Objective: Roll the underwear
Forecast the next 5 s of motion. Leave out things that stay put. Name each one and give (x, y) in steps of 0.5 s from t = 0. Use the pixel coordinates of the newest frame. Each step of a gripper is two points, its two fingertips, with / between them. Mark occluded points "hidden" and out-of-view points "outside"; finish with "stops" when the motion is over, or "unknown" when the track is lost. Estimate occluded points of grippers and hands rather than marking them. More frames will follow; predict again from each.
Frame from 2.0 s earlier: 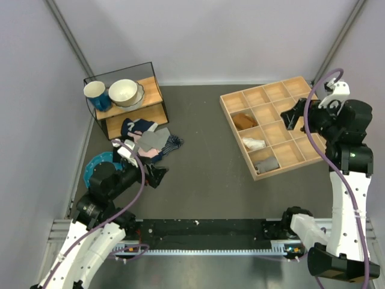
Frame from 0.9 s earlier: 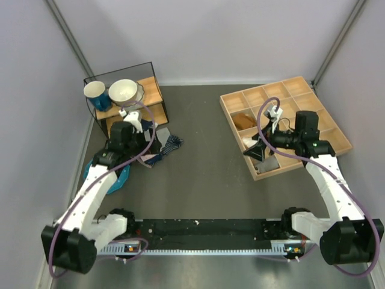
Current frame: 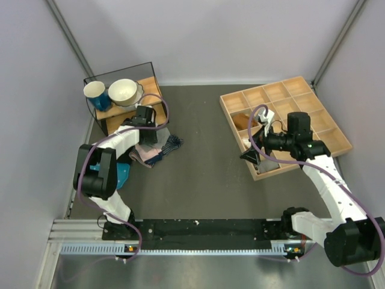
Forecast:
grey underwear: (155, 138) (156, 135) (187, 157) (203, 168) (201, 168) (199, 167) stops
robot's left gripper: (148, 142)/(153, 141) (151, 136)/(151, 136) (181, 144)/(181, 144) (191, 169)/(191, 170) (161, 141)/(173, 144) (130, 145)/(151, 150) (130, 142)/(151, 148) (131, 142)/(153, 148) (142, 144)/(162, 152) (141, 144)/(161, 152) (162, 153)/(176, 162)
robot's right gripper: (239, 155)/(248, 140) (240, 155)/(249, 140) (240, 156)/(249, 140) (241, 156)/(250, 141) (230, 183)/(229, 164) (215, 189)/(211, 176) (206, 180)/(206, 179) (200, 135)/(206, 123) (209, 180)/(207, 165) (212, 176)/(212, 174) (236, 206)/(234, 197)

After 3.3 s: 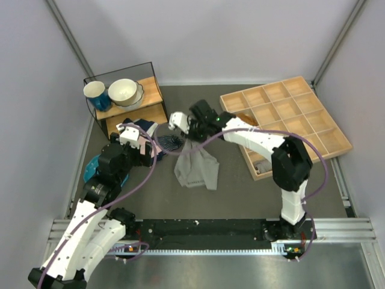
robot's left gripper: (129, 142)/(151, 148) (140, 143)/(160, 151) (141, 144)/(161, 152) (147, 145)/(166, 155) (184, 173)/(196, 182) (210, 184)/(220, 192) (209, 183)/(218, 191) (208, 186)/(216, 192) (209, 189)/(211, 190) stops
robot's right gripper: (192, 141)/(193, 137) (209, 163)/(210, 148) (212, 179)/(210, 168) (227, 191)/(227, 191) (231, 186)/(230, 175) (236, 178)/(236, 166) (240, 178)/(240, 167) stops

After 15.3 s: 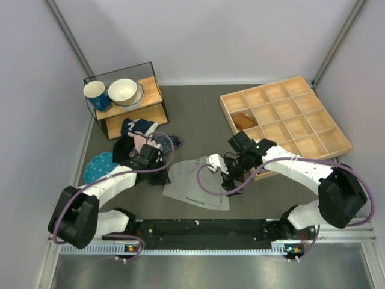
grey underwear: (197, 184) (194, 181) (191, 180) (193, 180) (194, 181) (196, 182) (197, 182) (199, 184) (203, 187) (208, 190) (209, 191)
robot's left gripper: (165, 183)/(170, 182) (161, 172)/(161, 172) (161, 171)/(161, 171) (162, 169)/(162, 169) (163, 169)/(163, 169) (166, 169)/(166, 169) (172, 166)/(172, 166) (175, 167)/(175, 167) (191, 177)/(191, 177) (208, 193)/(208, 193) (214, 200)/(214, 200)
robot's right gripper: (227, 195)/(222, 176) (227, 195)/(222, 175) (229, 201)/(221, 186) (223, 195)/(216, 184) (218, 191)/(216, 188) (225, 203)/(225, 203) (228, 211)/(225, 206) (225, 183)/(224, 172) (228, 180)/(226, 170) (229, 178)/(229, 167) (230, 178)/(229, 167)

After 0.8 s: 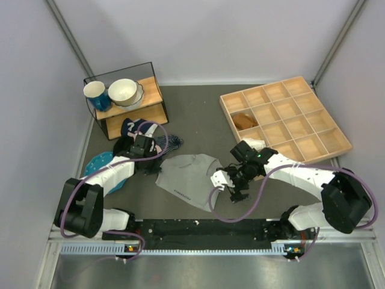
grey underwear: (191, 179) (192, 180) (194, 181) (195, 181) (197, 182) (198, 183) (201, 186) (207, 189) stops
robot's left gripper: (160, 171)/(160, 171) (162, 170)/(162, 170) (163, 169)/(163, 169) (164, 169)/(164, 169) (171, 170)/(171, 170) (173, 164)/(173, 164) (184, 173)/(184, 173) (203, 188)/(203, 188) (213, 199)/(213, 199) (216, 202)/(218, 202) (202, 186)/(207, 187)
robot's right gripper: (233, 202)/(223, 184) (223, 197)/(216, 185) (219, 192)/(215, 184) (223, 194)/(223, 193) (228, 212)/(227, 210) (224, 183)/(222, 174) (227, 181)/(225, 171) (229, 179)/(228, 169) stops

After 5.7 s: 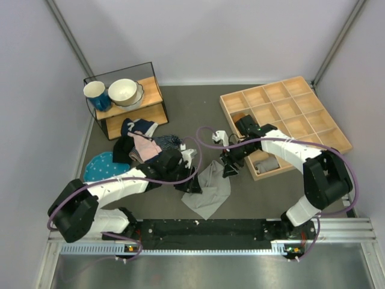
grey underwear: (209, 191) (209, 191) (209, 191) (209, 191) (209, 191) (208, 192) (208, 192) (208, 191) (209, 191) (209, 189) (205, 184)
robot's left gripper: (195, 190)/(202, 192) (197, 192)/(201, 193) (207, 201)/(207, 201) (214, 207)/(219, 209) (197, 188)/(202, 190) (187, 189)/(191, 190) (187, 189)/(191, 190) (186, 191)/(190, 192) (183, 188)/(190, 191) (191, 195)/(191, 195) (185, 175)/(185, 175)
robot's right gripper: (223, 176)/(224, 167) (223, 175)/(225, 166) (224, 174)/(225, 165) (225, 173)/(227, 163) (224, 173)/(225, 164) (217, 170)/(219, 162) (215, 173)/(216, 165) (218, 168)/(219, 167) (223, 168)/(226, 161) (227, 166)/(230, 146) (228, 177)/(227, 156)

